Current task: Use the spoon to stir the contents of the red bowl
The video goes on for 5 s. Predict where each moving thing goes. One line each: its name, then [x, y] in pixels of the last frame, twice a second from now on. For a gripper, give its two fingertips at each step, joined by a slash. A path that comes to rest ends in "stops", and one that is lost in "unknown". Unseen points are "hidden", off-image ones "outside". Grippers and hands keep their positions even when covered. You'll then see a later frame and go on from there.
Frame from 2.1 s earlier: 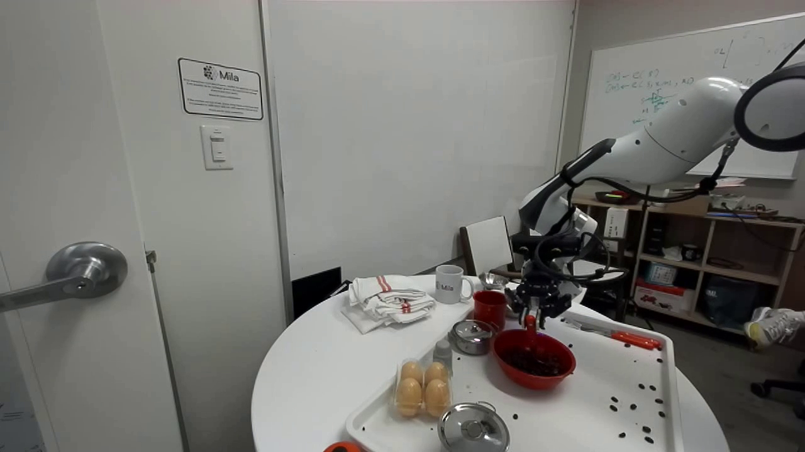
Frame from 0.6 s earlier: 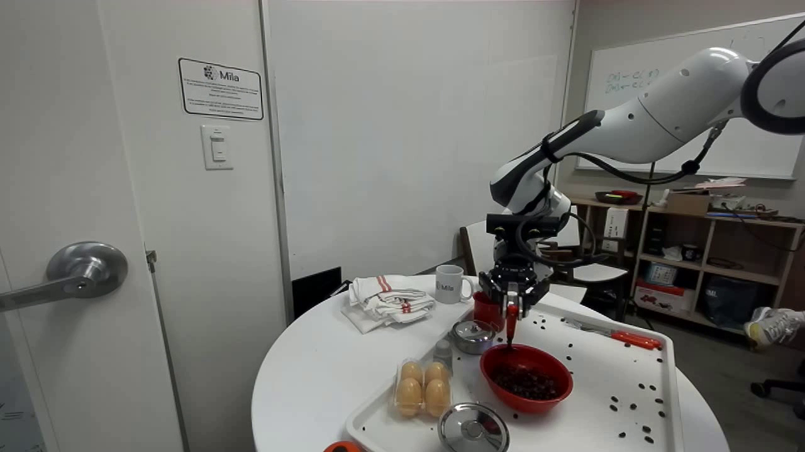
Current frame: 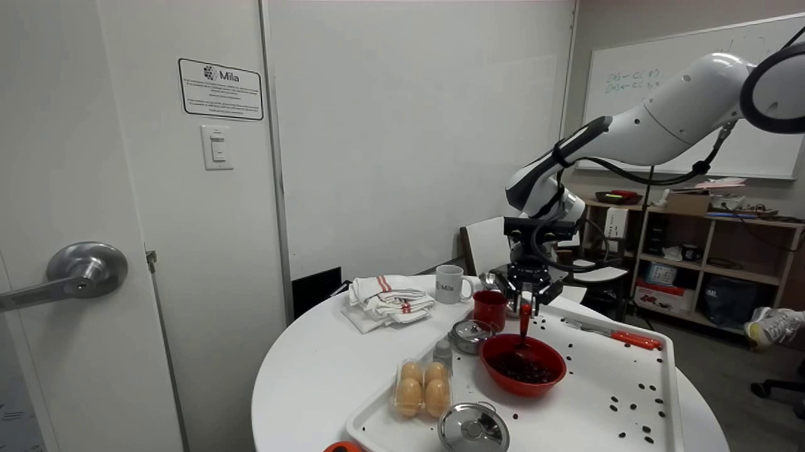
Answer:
red-handled spoon: [523, 331] [547, 348] [561, 387] [547, 376] [536, 350] [549, 349] [557, 358] [552, 375] [552, 374] [556, 365] [561, 355]
red bowl: [523, 364] [524, 365] [538, 380] [538, 384] [538, 385] [540, 377] [543, 373] [542, 379] [540, 379] [537, 375] [534, 370]
gripper: [534, 319]/[523, 318] [562, 343]/[550, 342] [583, 382]/[569, 383] [573, 380]/[559, 382] [555, 346]/[542, 346] [565, 337]/[553, 337] [576, 348]/[564, 348] [574, 372]/[561, 373] [558, 361]/[545, 362] [556, 324]/[545, 323] [575, 338]/[563, 337]

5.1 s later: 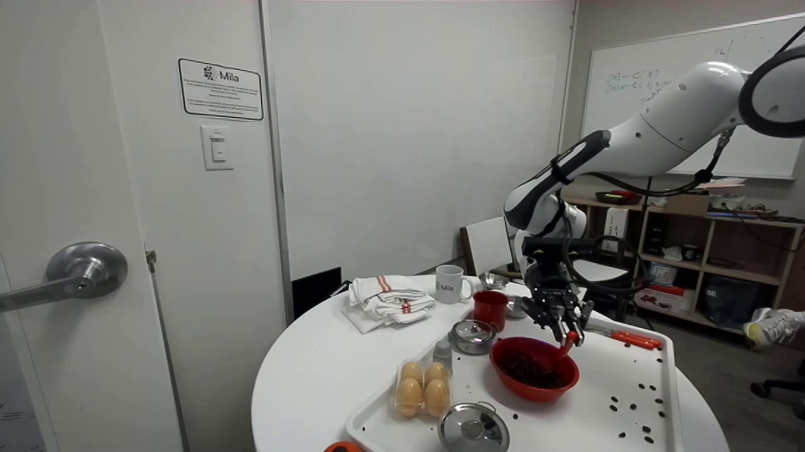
red-handled spoon: [562, 353] [558, 362] [553, 372] [546, 359] [539, 345] [541, 351] [551, 369] [541, 376] [528, 369] [521, 357] [525, 345]
red bowl: [533, 369] [533, 372] [533, 375] [532, 371] [531, 367] [530, 368] [528, 372] [521, 379] [519, 379] [519, 379] [517, 372]
gripper: [582, 346]/[570, 345] [589, 367]/[576, 367] [575, 368]/[562, 369] [554, 364]/[542, 365] [550, 340]/[539, 339] [564, 337]/[553, 336] [577, 367]/[565, 366] [564, 377]/[551, 378] [550, 368]/[538, 368] [539, 350]/[527, 350] [546, 339]/[534, 338]

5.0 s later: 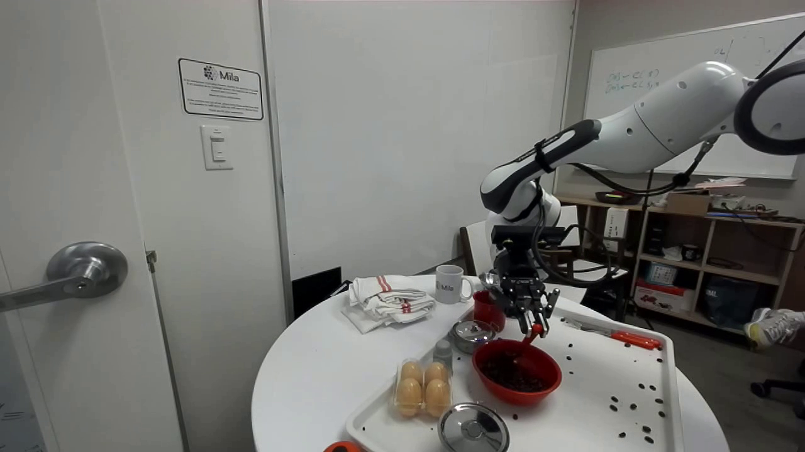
red-handled spoon: [525, 345] [538, 347] [555, 338] [564, 332] [572, 327] [580, 317] [588, 322] [595, 341] [601, 372] [609, 388] [606, 393]
red bowl: [517, 372] [521, 362] [531, 355] [531, 355] [531, 355] [531, 355] [531, 355] [531, 355] [531, 355] [530, 355] [521, 353]
gripper: [546, 339]/[534, 338] [558, 342]/[546, 343] [573, 332]/[562, 334] [587, 324]/[575, 326] [597, 319]/[585, 322] [601, 310]/[589, 310] [608, 324]/[596, 323] [606, 354]/[594, 352] [609, 386]/[597, 384] [616, 407]/[603, 404] [621, 407]/[582, 398]

